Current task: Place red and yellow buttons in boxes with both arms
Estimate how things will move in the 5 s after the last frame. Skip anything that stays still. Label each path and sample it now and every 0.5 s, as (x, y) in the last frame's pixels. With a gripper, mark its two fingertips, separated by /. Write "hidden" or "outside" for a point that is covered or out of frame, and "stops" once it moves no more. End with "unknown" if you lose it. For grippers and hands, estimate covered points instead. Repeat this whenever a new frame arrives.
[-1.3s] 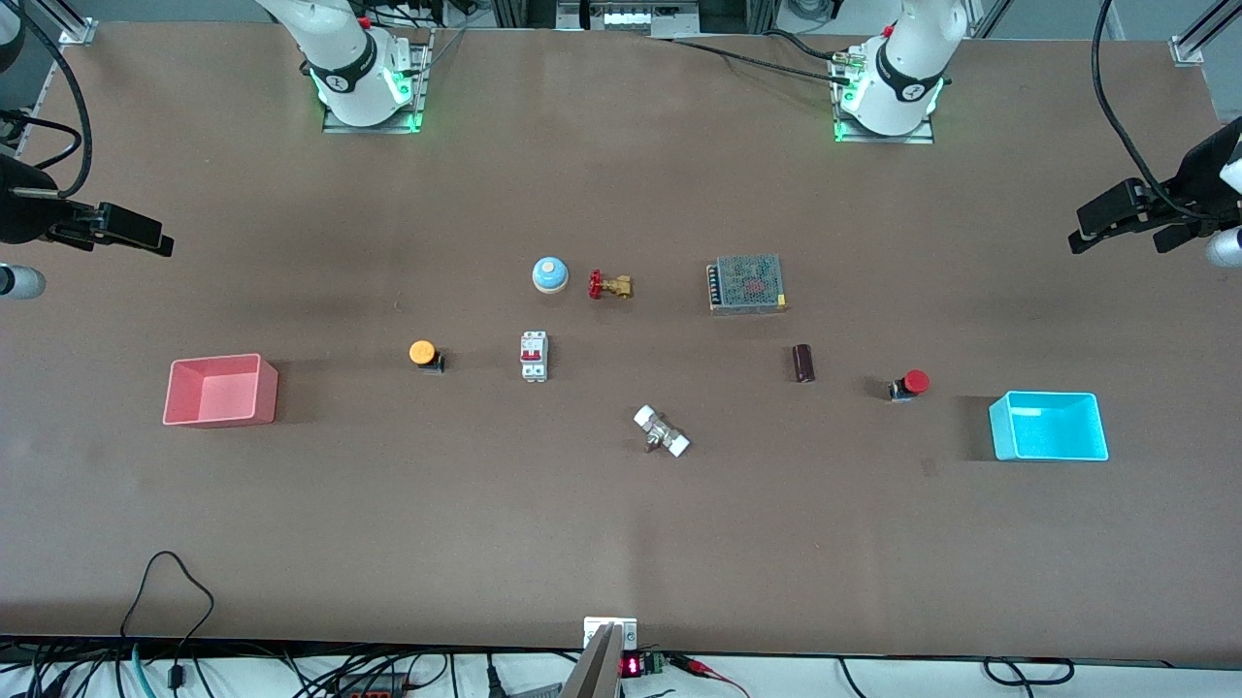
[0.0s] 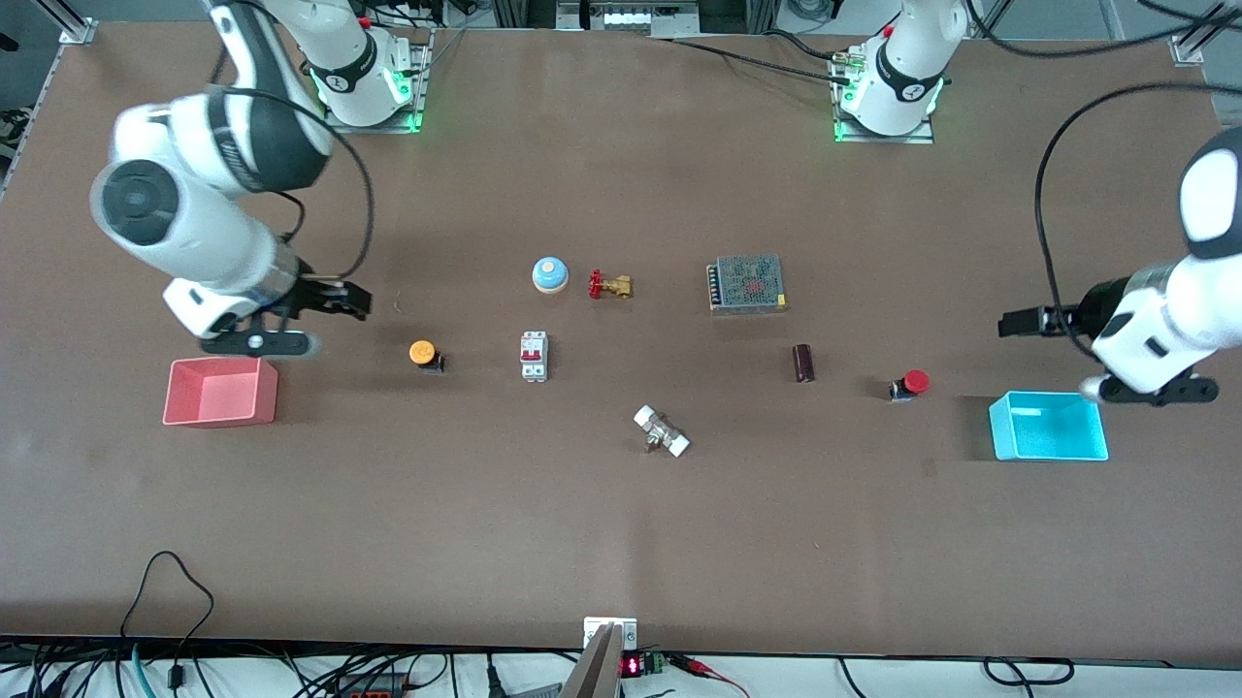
yellow push button: (427, 357) (427, 357) (427, 357) (427, 357) (427, 357) (427, 357) (348, 363) (218, 367) (211, 386) (205, 396) (209, 401)
red push button: (908, 386) (908, 386) (908, 386) (908, 386) (908, 386) (908, 386) (918, 396) (1003, 412) (1044, 415) (1064, 426) (1057, 432)
robot's left gripper: (1000, 330)/(1064, 330) (950, 389)/(1009, 391) (905, 396)/(958, 399) (888, 382)/(939, 381) (882, 379)/(932, 378) (894, 378)/(922, 377) (902, 383)/(922, 382) (998, 400)/(1020, 397) (1044, 405)/(1067, 402) (1056, 417)/(1077, 416) (1043, 427)/(1064, 425)
robot's right gripper: (298, 314)/(359, 315) (370, 340)/(424, 339) (396, 348)/(447, 347) (404, 352)/(454, 350) (405, 355)/(453, 353) (420, 357)/(442, 356) (357, 372)/(382, 372) (208, 368)/(236, 365) (202, 388)/(227, 386) (206, 396)/(229, 395) (211, 402)/(234, 401)

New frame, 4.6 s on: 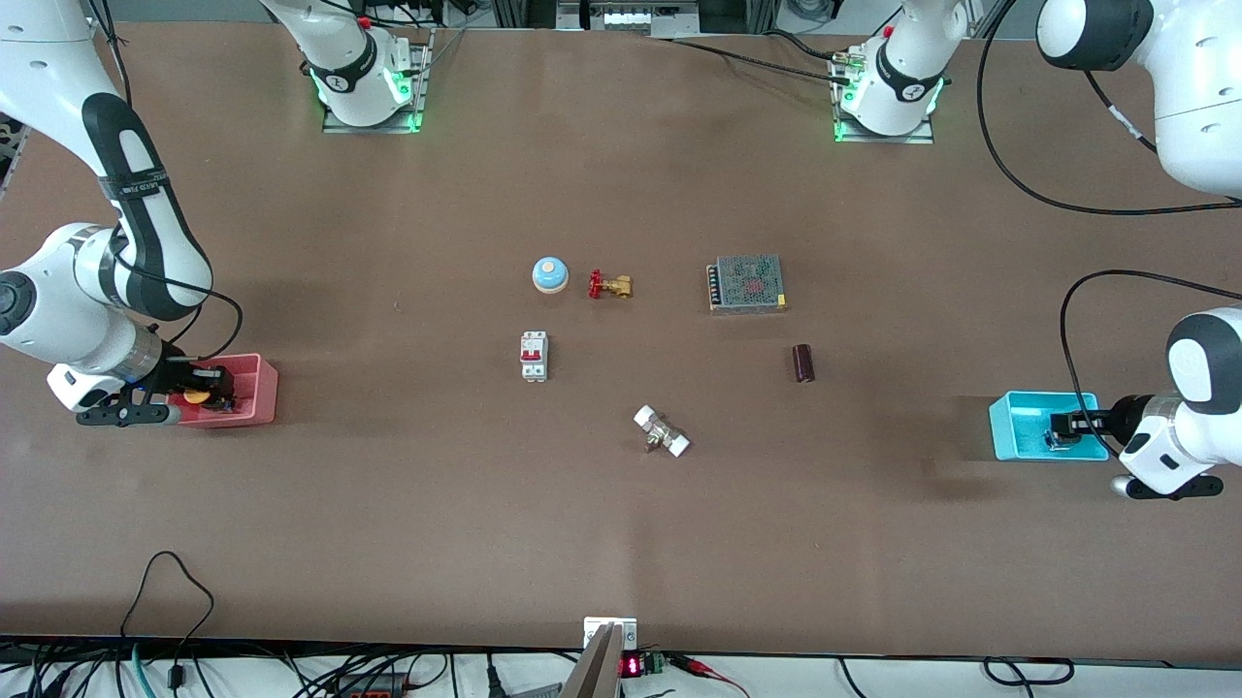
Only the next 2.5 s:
robot's left gripper: (1055, 421)/(1076, 420) (1042, 426)/(1062, 425) (1038, 429)/(1089, 427) (1052, 411)/(1114, 413) (1050, 357)/(1126, 359) (1074, 305)/(1155, 304)
robot's right gripper: (205, 395)/(229, 395) (212, 403)/(235, 402) (199, 403)/(242, 401) (174, 390)/(228, 387) (101, 335)/(170, 332) (98, 287)/(175, 278)

